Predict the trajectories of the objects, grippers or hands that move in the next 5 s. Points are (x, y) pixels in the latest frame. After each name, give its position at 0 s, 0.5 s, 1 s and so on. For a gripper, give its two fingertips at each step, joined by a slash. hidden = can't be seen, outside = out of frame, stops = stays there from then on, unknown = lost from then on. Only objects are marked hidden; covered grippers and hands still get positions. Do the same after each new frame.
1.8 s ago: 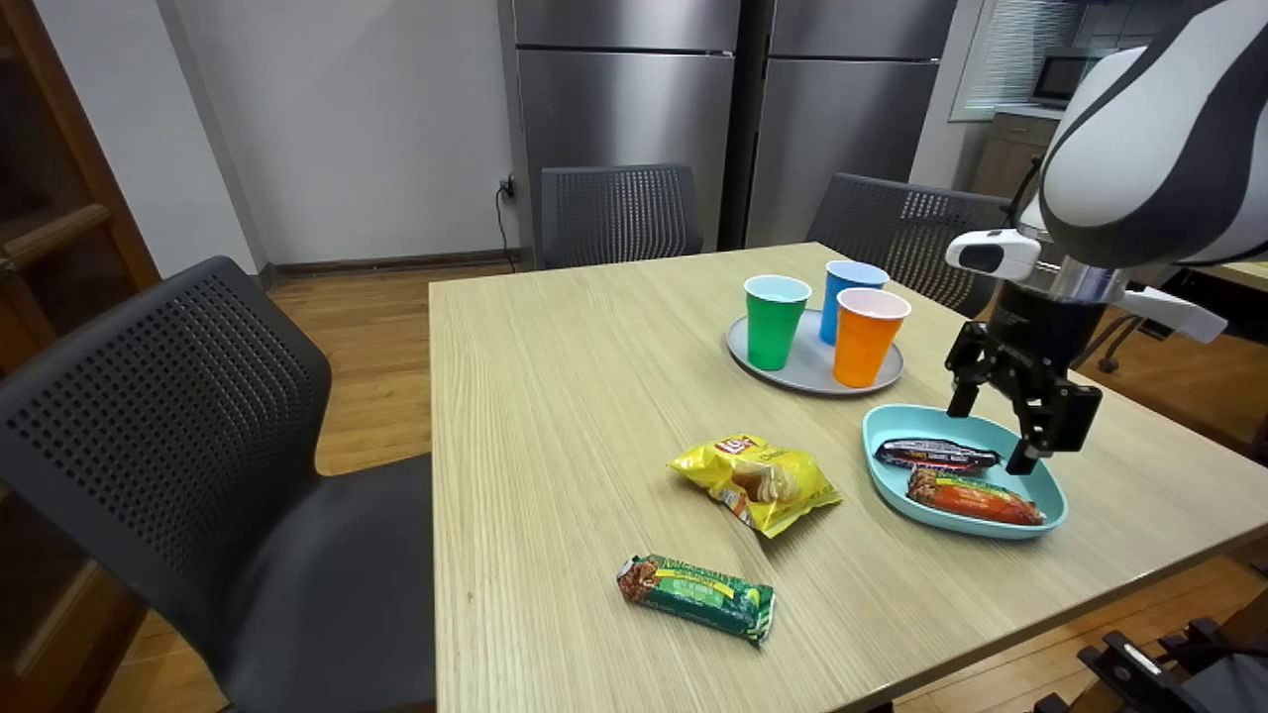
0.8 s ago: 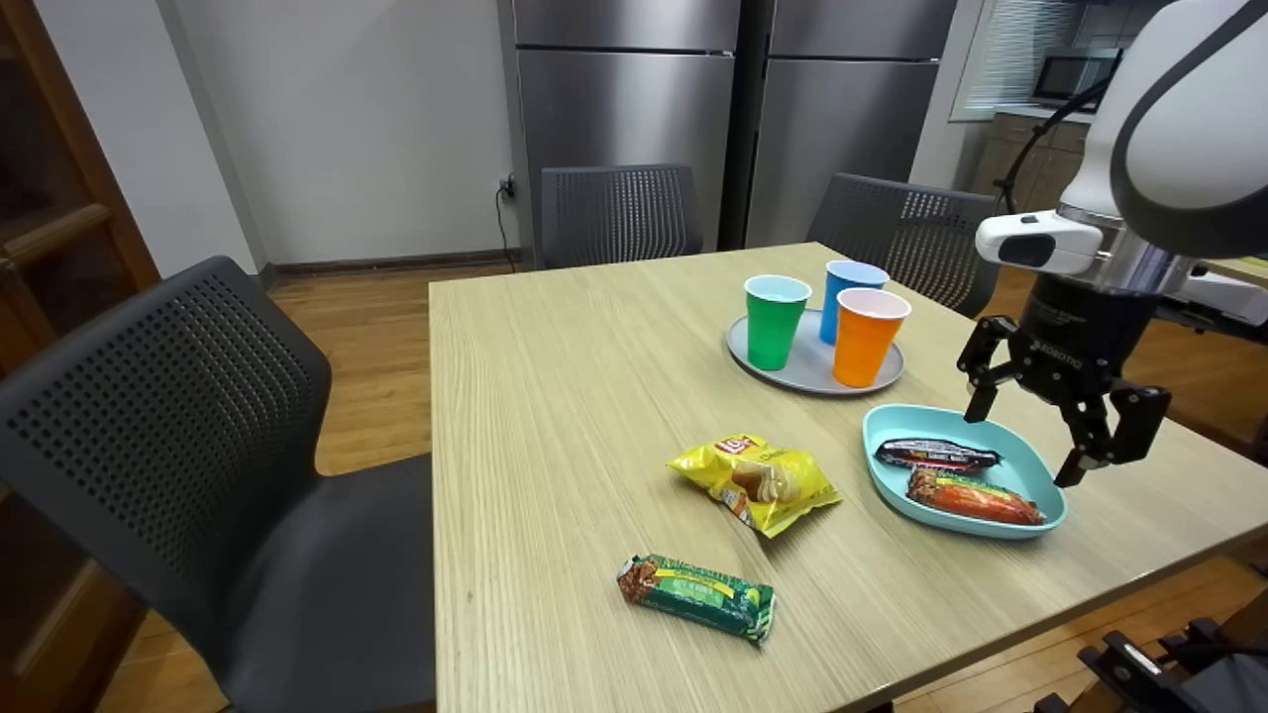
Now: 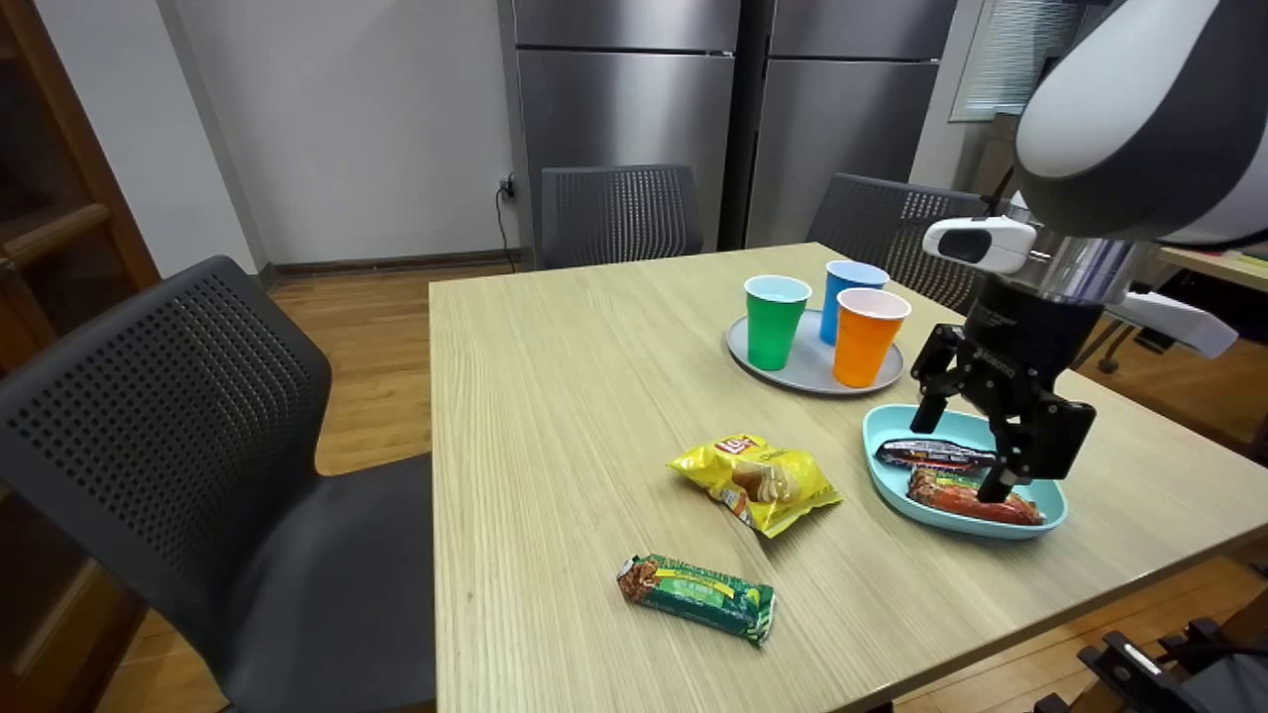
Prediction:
gripper: (922, 433)/(990, 496) (871, 424)/(923, 491) (838, 432)/(871, 501) (785, 450)/(804, 521) (780, 455)/(799, 526) (764, 467)/(777, 541) (733, 489)/(731, 568) (704, 524)/(689, 606) (690, 550)/(672, 636) (685, 546)/(667, 632) (684, 553)/(673, 613)

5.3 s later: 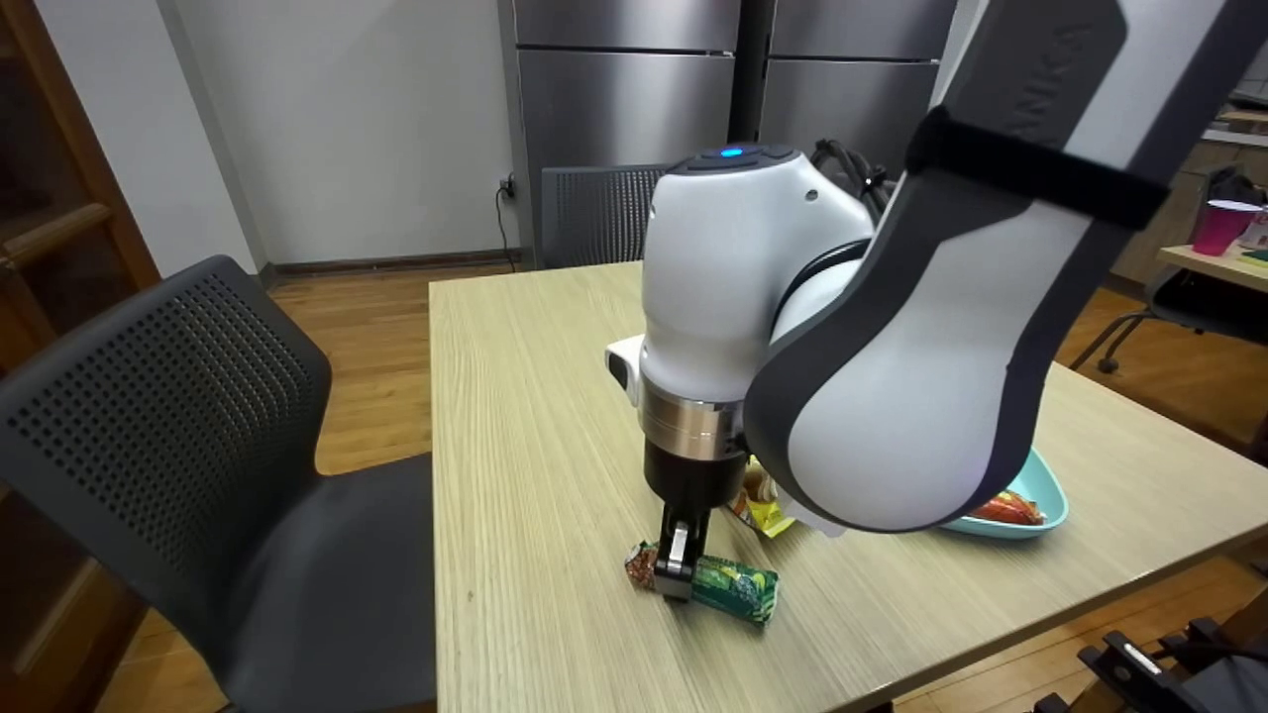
green granola bar: (701, 582) (694, 568) (707, 503) (752, 445) (820, 402) (870, 371) (899, 376) (922, 386) (934, 399) (945, 417) (940, 432)
gripper: (682, 558)/(677, 594) (672, 545)/(670, 582) (682, 484)/(681, 519) (728, 430)/(728, 460) (797, 390)/(799, 416) (846, 360)/(852, 382) (880, 361)/(892, 381) (893, 382)/(907, 402) (904, 389)/(918, 408) (917, 409)/(930, 429) (917, 414)/(932, 437)

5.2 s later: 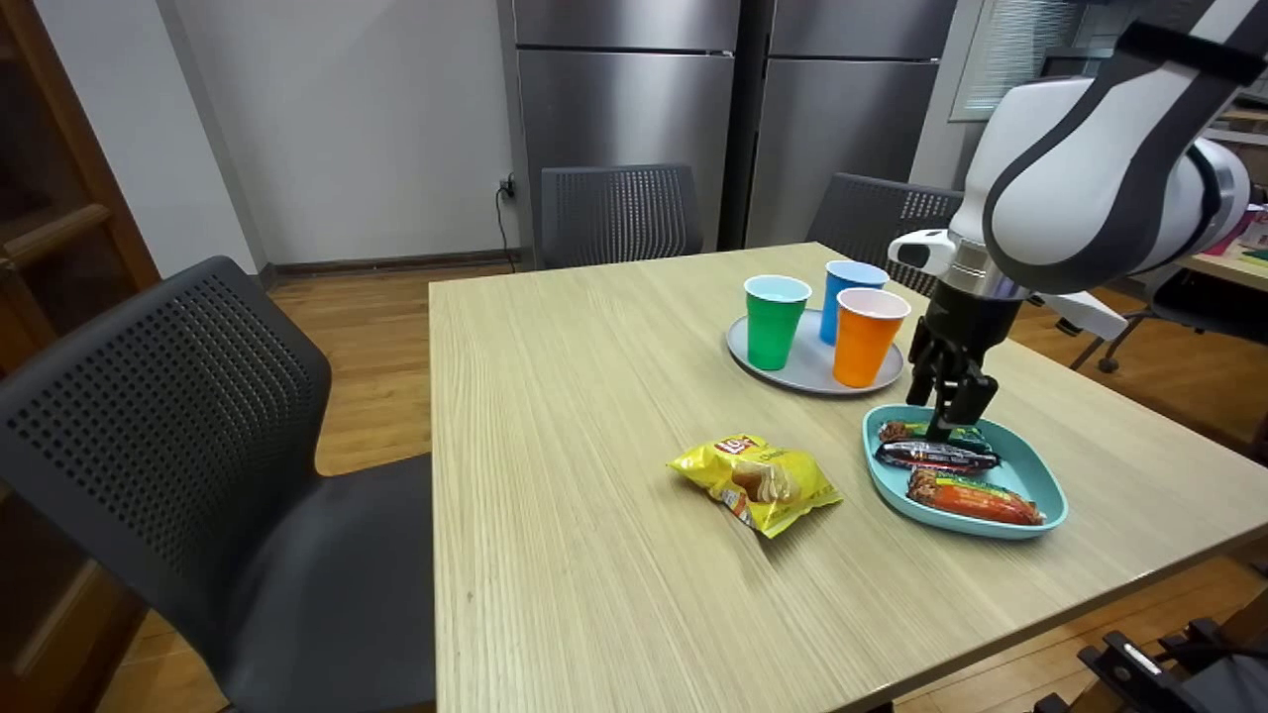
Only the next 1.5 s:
gripper: (914, 405)/(936, 439) (901, 390)/(927, 441) (914, 387)/(921, 435) (956, 390)/(950, 434)

